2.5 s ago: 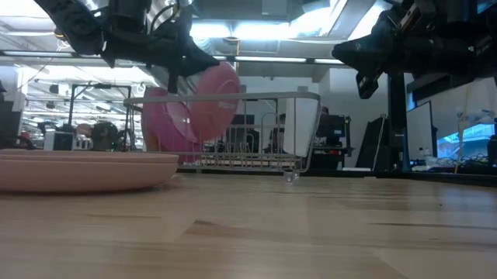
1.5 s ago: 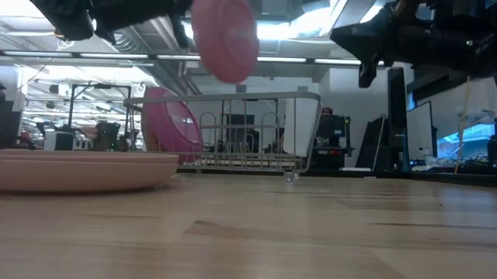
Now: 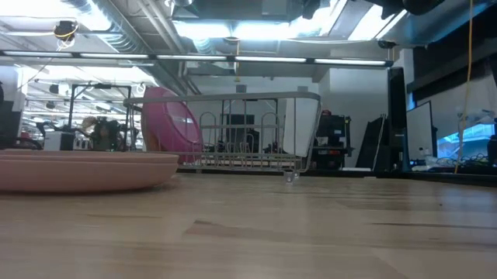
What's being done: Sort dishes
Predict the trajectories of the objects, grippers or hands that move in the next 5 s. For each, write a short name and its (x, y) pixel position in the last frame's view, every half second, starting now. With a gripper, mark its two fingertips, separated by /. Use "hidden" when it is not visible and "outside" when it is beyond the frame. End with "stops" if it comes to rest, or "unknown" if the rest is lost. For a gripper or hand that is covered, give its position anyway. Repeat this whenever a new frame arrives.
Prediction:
light pink plate: hidden (229, 2) (228, 1) (225, 2) (222, 5) (218, 56) (217, 83) (219, 83) (221, 83) (221, 86) (219, 91)
magenta plate: (173, 126) (173, 126) (173, 126) (173, 126) (173, 126) (173, 126) (173, 126) (173, 126) (173, 125) (176, 120) (177, 114)
robot's left gripper: outside outside outside outside outside (225, 10)/(225, 10) (230, 39)/(230, 39) (228, 38)/(228, 38) (230, 38)/(230, 38) (232, 45)/(232, 45) (233, 51)/(233, 51)
robot's right gripper: outside outside outside outside/(269, 9) (262, 3)/(260, 14) (250, 44)/(251, 52) (273, 87)/(279, 87) (293, 120)/(298, 123) (298, 129)/(301, 131) (311, 139)/(314, 140) (314, 137)/(316, 138)

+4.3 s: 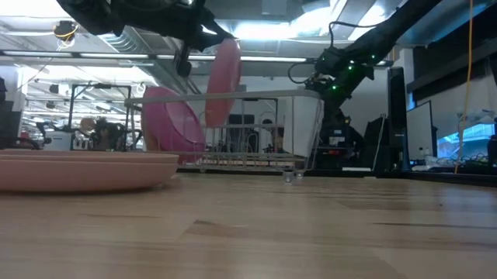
light pink plate: (223, 83) (218, 90) (220, 94) (222, 98) (218, 100) (214, 101) (209, 102) (208, 103) (204, 106) (198, 109) (194, 112)
magenta plate: (174, 125) (178, 112) (177, 116) (176, 119) (175, 120) (175, 120) (175, 120) (175, 120) (175, 123) (175, 127) (175, 129)
robot's left gripper: (232, 37)/(232, 37) (232, 49)/(232, 49) (236, 45)/(236, 45) (233, 61)/(233, 61) (228, 60)/(228, 60) (225, 63)/(227, 60) (218, 75)/(224, 67) (218, 73)/(225, 67) (197, 74)/(205, 71) (191, 77)/(198, 75) (190, 78)/(198, 75)
robot's right gripper: (306, 135)/(307, 135) (317, 143)/(319, 143) (312, 134)/(314, 135) (312, 133)/(314, 134) (311, 133)/(314, 134) (311, 133)/(314, 134) (311, 132)/(313, 134) (311, 132)/(313, 134) (309, 130)/(311, 131) stops

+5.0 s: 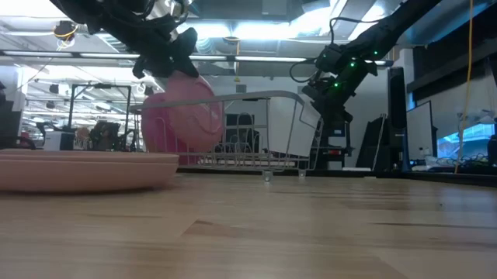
light pink plate: (194, 112) (199, 113) (201, 113) (201, 115) (201, 120) (199, 126) (198, 126) (197, 126) (202, 127) (215, 127) (219, 128)
white wire dish rack: (229, 133) (229, 134) (229, 134) (230, 135) (230, 135) (230, 135) (231, 136) (229, 136) (234, 135) (256, 130) (262, 130)
magenta plate: (175, 129) (176, 130) (177, 131) (179, 132) (179, 132) (180, 132) (181, 133) (179, 133) (182, 133) (196, 131) (202, 131)
robot's left gripper: (190, 78)/(198, 75) (204, 87)/(212, 85) (204, 84)/(212, 84) (204, 88)/(212, 87) (204, 88)/(212, 87) (201, 95)/(208, 96) (198, 96)/(205, 97) (198, 97)/(206, 98) (203, 98)/(210, 97) (213, 100)/(219, 97) (217, 96)/(222, 94)
robot's right gripper: (308, 130)/(310, 131) (308, 130)/(310, 131) (308, 129)/(310, 131) (308, 130)/(310, 131) (308, 130)/(310, 131) (308, 130)/(310, 131) (302, 126)/(304, 127) (282, 95)/(283, 96) (251, 71)/(252, 72) (241, 92)/(242, 93) (230, 79)/(231, 80)

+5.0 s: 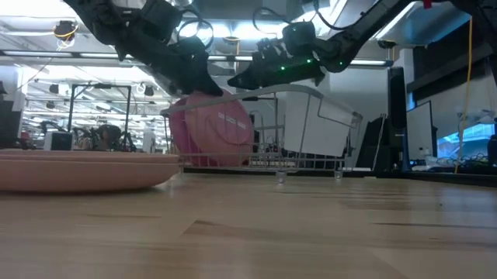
light pink plate: (219, 128) (214, 133) (214, 133) (214, 133) (215, 133) (218, 133) (220, 134) (221, 134) (223, 135) (228, 135) (229, 136)
magenta plate: (202, 131) (200, 132) (200, 132) (200, 132) (201, 132) (202, 132) (203, 133) (203, 133) (207, 133) (213, 133) (214, 133)
robot's left gripper: (217, 96)/(222, 94) (208, 88)/(219, 87) (207, 64)/(218, 60) (187, 84)/(191, 81) (178, 110)/(180, 112) (194, 102)/(197, 104) (196, 89)/(199, 90) (179, 105)/(181, 106) (193, 111)/(195, 113) stops
robot's right gripper: (230, 79)/(231, 80) (230, 79)/(231, 80) (234, 81)/(235, 82) (258, 82)/(261, 82) (290, 99)/(293, 98) (300, 109)/(302, 107) (302, 109)/(305, 108) (309, 112)/(311, 111) (312, 119)/(314, 119) (312, 128)/(315, 128) (306, 130)/(308, 131)

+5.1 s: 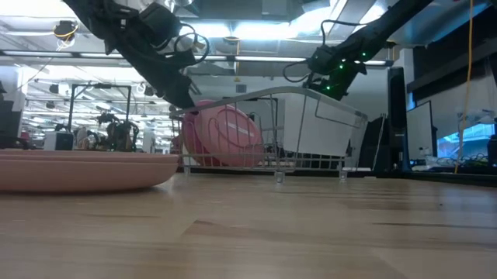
peach plate: (76, 166) (76, 166) (76, 166) (76, 166) (76, 166) (76, 166) (76, 166) (76, 166) (76, 166) (76, 166) (81, 155)
robot's left gripper: (196, 112)/(198, 113) (207, 114)/(209, 115) (211, 90)/(214, 91) (184, 70)/(187, 68) (183, 108)/(187, 109) (196, 115)/(200, 115) (191, 74)/(195, 72) (122, 73)/(122, 62) (93, 115)/(90, 103) (100, 171)/(93, 149) (96, 193)/(94, 179)
robot's right gripper: (305, 130)/(307, 130) (297, 126)/(299, 127) (297, 126)/(299, 127) (297, 126)/(299, 127) (297, 126)/(299, 127) (295, 125)/(297, 125) (296, 125)/(298, 126) (296, 125)/(298, 126) (299, 119)/(301, 120) (309, 100)/(312, 101) (315, 104)/(317, 105)

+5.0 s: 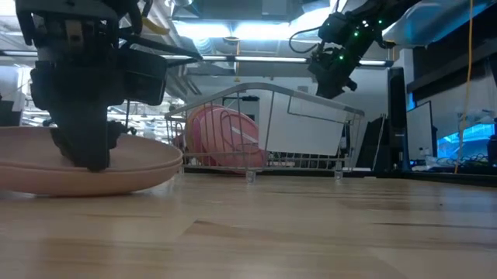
peach plate: (81, 155) (89, 160) (92, 164) (93, 165) (93, 165) (93, 165) (93, 165) (98, 153) (99, 163) (106, 148) (115, 146)
peach plate: (80, 173) (88, 174) (92, 176) (93, 176) (93, 176) (93, 176) (93, 176) (96, 175) (99, 177) (109, 166) (119, 166)
robot's left gripper: (96, 193)/(94, 179) (90, 182)/(89, 178) (99, 120)/(99, 120) (92, 82)/(92, 81) (76, 135)/(51, 104) (66, 165)/(38, 152) (52, 170)/(21, 158) (48, 192)/(26, 188) (40, 176)/(39, 176) (48, 145)/(48, 145) (80, 125)/(80, 125)
robot's right gripper: (315, 104)/(317, 105) (308, 101)/(309, 102) (296, 94)/(298, 95) (287, 82)/(287, 83) (287, 65)/(286, 67) (293, 49)/(292, 52) (294, 47)/(293, 50) (294, 47)/(293, 50) (300, 37)/(298, 40) (309, 47)/(305, 51) (308, 55)/(304, 58)

